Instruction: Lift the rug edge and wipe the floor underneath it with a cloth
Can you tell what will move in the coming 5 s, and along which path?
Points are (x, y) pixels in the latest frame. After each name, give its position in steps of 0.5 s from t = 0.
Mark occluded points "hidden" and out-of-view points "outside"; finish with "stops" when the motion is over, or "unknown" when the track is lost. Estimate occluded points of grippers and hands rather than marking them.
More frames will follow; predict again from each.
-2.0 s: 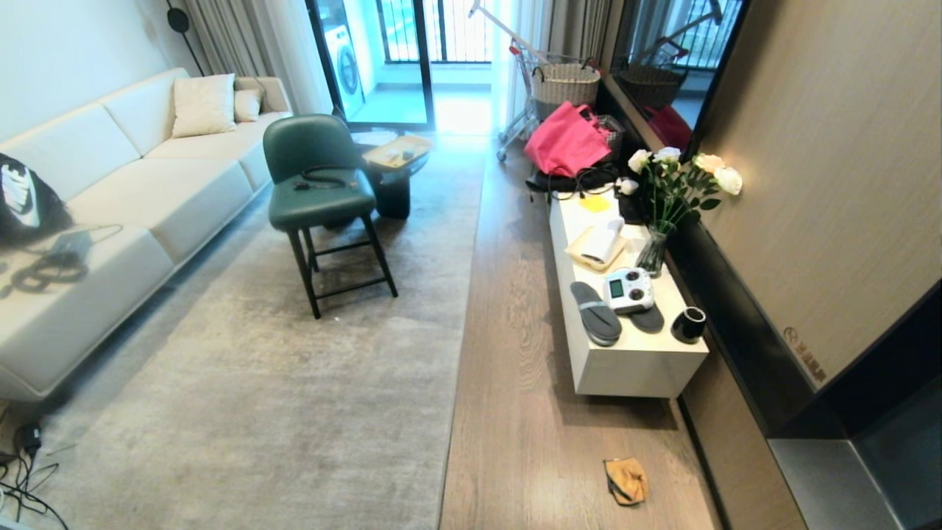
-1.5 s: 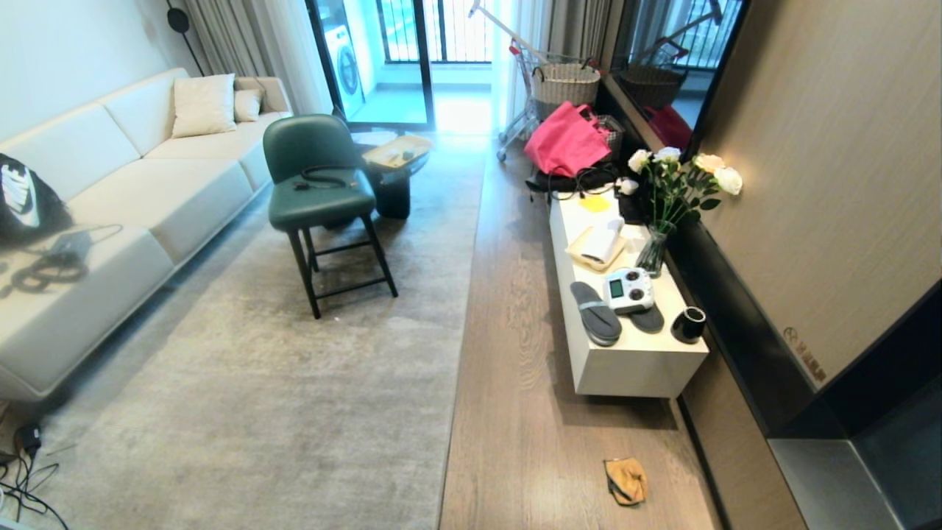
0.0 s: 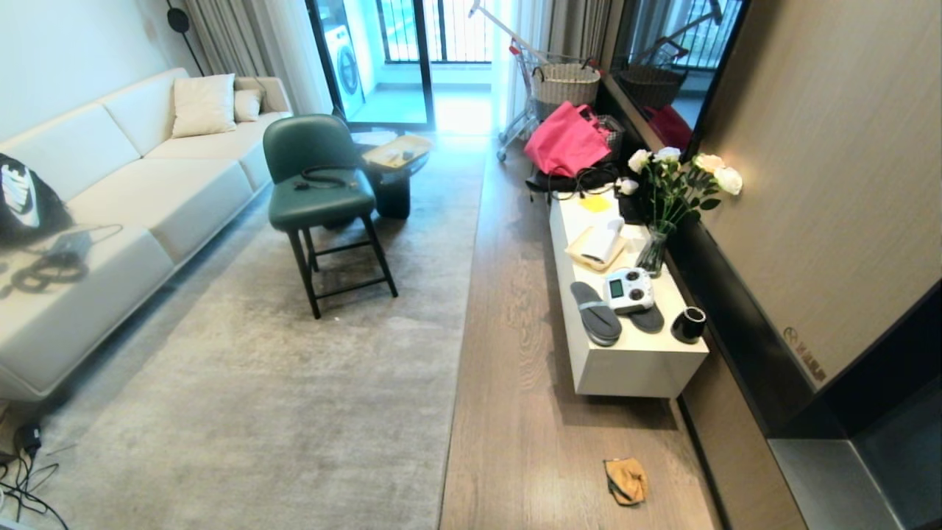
orange and dark grey cloth: (626, 481) (626, 481) (627, 479) (629, 476) (632, 472) (636, 468) (642, 461) (648, 451) (656, 440) (660, 434) (664, 430)

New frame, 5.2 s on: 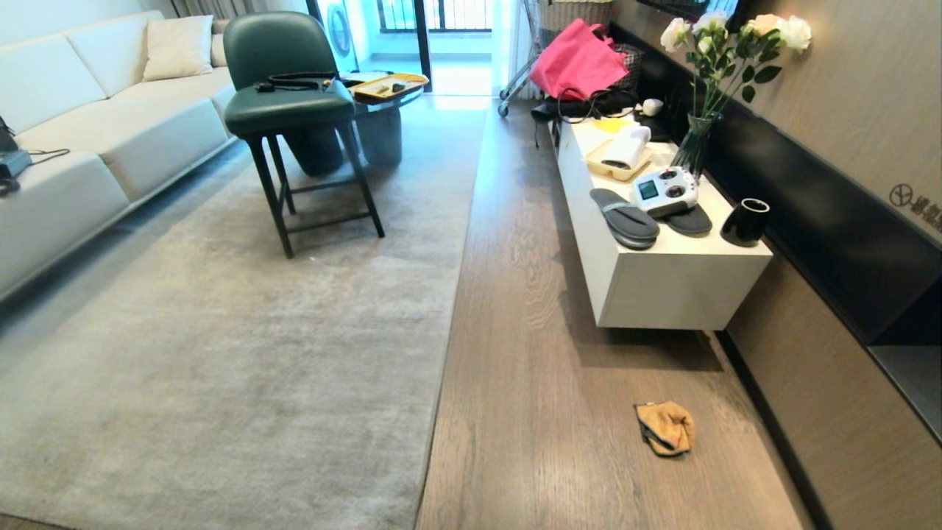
orange and dark grey cloth: (665, 428) (667, 426) (667, 425) (667, 425) (667, 425) (668, 418) (672, 400) (678, 378) (683, 356) (693, 336) (704, 316)

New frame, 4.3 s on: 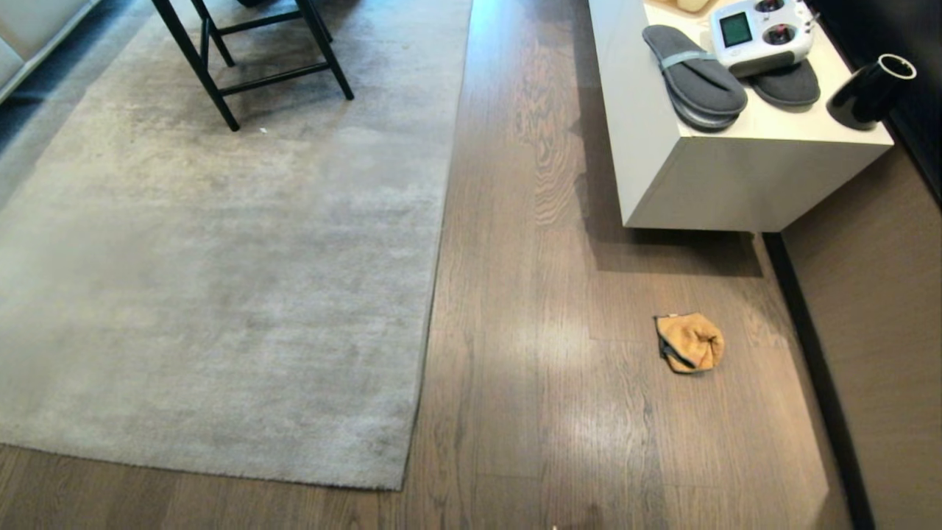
orange and dark grey cloth: (689, 343) (700, 322) (714, 303) (730, 283) (751, 264) (778, 241) (805, 226) (831, 212) (854, 199) stops

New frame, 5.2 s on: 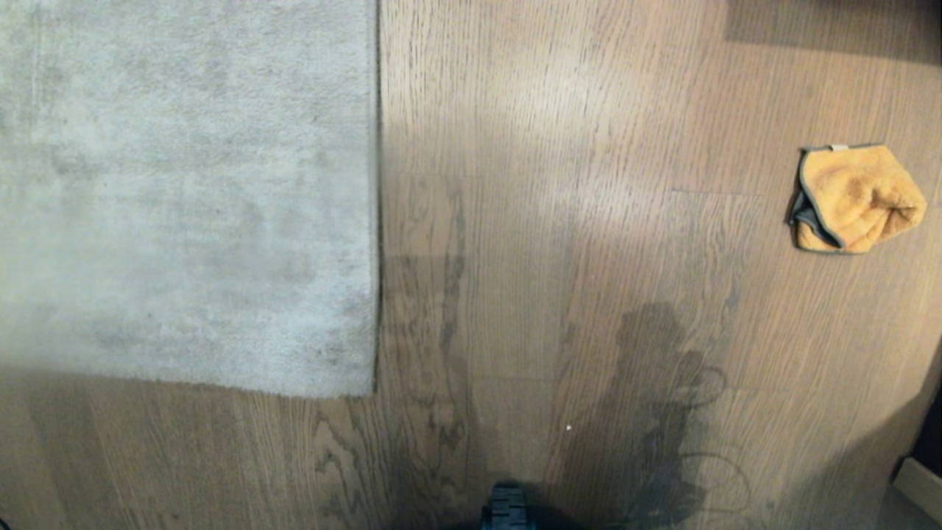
robot's right gripper: outside outside outside outside outside (920, 291) (899, 238) (899, 217) (889, 209) (886, 212) (882, 216)

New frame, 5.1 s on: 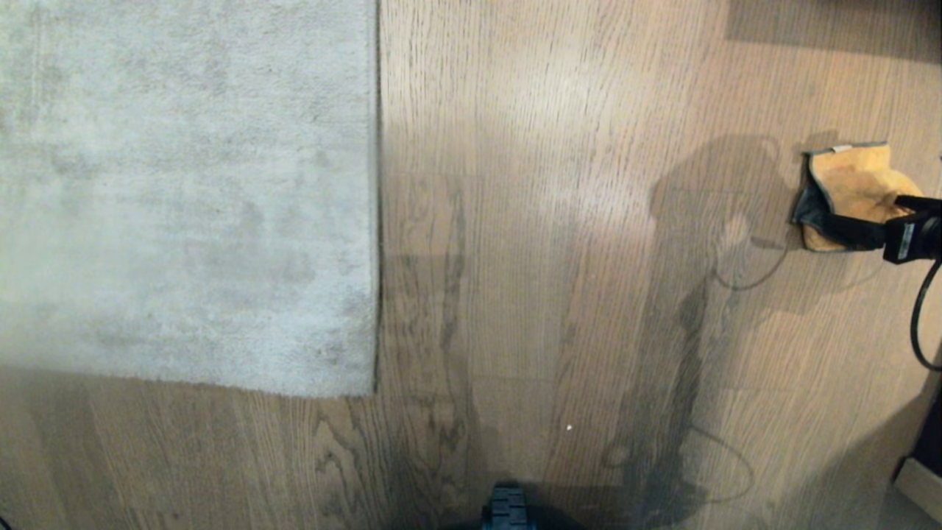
orange and dark grey cloth: (854, 199) (854, 199) (852, 199) (851, 202) (851, 202) (854, 202) (858, 202) (866, 207) (873, 213) (878, 220) (884, 227)
robot's right gripper: (881, 218) (877, 220) (870, 222) (873, 223) (897, 216) (920, 214) outside outside outside outside outside

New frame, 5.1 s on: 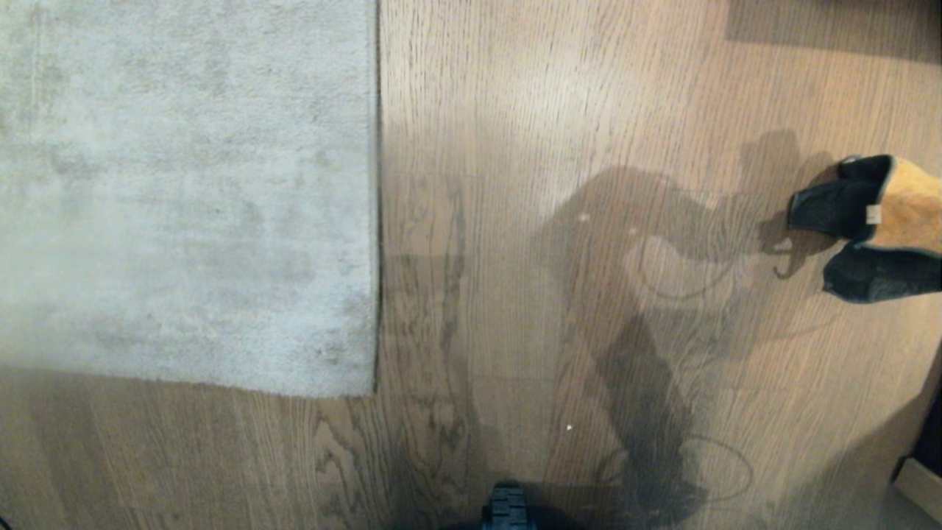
orange and dark grey cloth: (885, 228) (883, 244) (873, 262) (860, 294) (857, 336) (857, 375) (861, 420) (859, 445) (855, 455) stops

